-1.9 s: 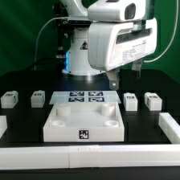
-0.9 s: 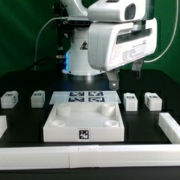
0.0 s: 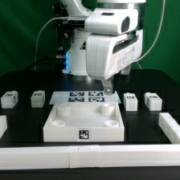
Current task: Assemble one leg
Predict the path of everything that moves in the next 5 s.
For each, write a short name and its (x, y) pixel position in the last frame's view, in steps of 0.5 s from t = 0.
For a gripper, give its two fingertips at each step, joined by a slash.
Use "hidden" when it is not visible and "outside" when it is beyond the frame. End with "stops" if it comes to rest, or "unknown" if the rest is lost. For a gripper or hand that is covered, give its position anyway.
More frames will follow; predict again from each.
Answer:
white square tabletop: (84, 122) (84, 122) (84, 122) (84, 122) (84, 122) (84, 122) (84, 122) (85, 122) (87, 122) (89, 123) (106, 128)
gripper: (110, 93)/(121, 83) (109, 94)/(120, 84) (107, 96)/(109, 84) (105, 97)/(106, 85) (101, 100)/(97, 88) (96, 108)/(93, 95) (96, 113)/(94, 99) (95, 110)/(94, 102) (94, 107)/(94, 105) (94, 107)/(94, 105) (108, 111)/(108, 109)

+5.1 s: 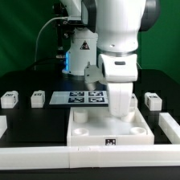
white square tabletop: (109, 129) (129, 132) (134, 133) stops
gripper: (113, 112)/(112, 110) (130, 115)/(130, 114) (132, 117)/(131, 114) (135, 120)/(132, 106) (134, 112)/(132, 99) (132, 112)/(134, 99) (132, 105)/(151, 98) (146, 103)/(169, 99) (142, 100)/(166, 97) (147, 101)/(170, 99) (145, 102)/(168, 100)

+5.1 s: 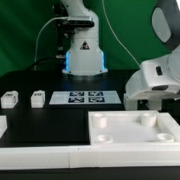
white table leg with tags: (153, 101) (153, 101) (153, 101) (153, 101) (153, 101) (154, 101) (156, 91) (154, 77) (153, 78) (152, 80) (151, 79)
gripper: (145, 102)/(168, 101) (144, 102)/(167, 100) (143, 103)/(165, 102) (142, 104)/(163, 103) (148, 104)/(158, 103) (149, 104)/(158, 103) (150, 91)/(160, 90) (148, 79)/(159, 79) (153, 83)/(164, 82) (147, 78)/(159, 77) (144, 78)/(156, 76)

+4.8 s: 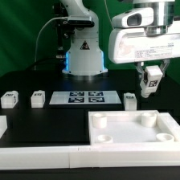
white table leg with tags: (151, 81) (151, 77) (151, 79) (149, 84) (153, 89) (160, 99) (163, 102) (164, 107) (167, 112) (169, 115) (168, 117)
gripper: (146, 79)/(157, 77) (147, 74)/(159, 73) (147, 76)/(159, 74) (143, 78)/(156, 77) (143, 82)/(156, 81) (153, 93)/(166, 91) (156, 96)/(169, 94) (159, 103)/(172, 101) (160, 106)/(174, 103) (164, 109)/(177, 107) (162, 113)/(175, 110)

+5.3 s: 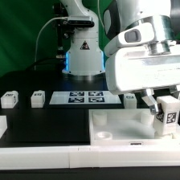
gripper: (161, 113)/(174, 111) (160, 113)/(173, 111) (152, 114)/(178, 110) (153, 107)/outside (156, 106)/outside (154, 104)/outside (151, 105)/(178, 98) (148, 108)/(177, 101) (154, 109)/(172, 104) (156, 108)/(171, 105) (155, 107)/(172, 107)

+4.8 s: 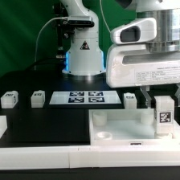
gripper: (155, 107)/(172, 106) (156, 106)/(171, 108) (161, 105)/(171, 110) (156, 103)/(178, 112) (150, 107)/outside (149, 111)/outside (156, 110)/(175, 107) (156, 110)/(171, 108) (156, 109)/(172, 109) (160, 107)/(173, 110) (160, 105)/(178, 112)

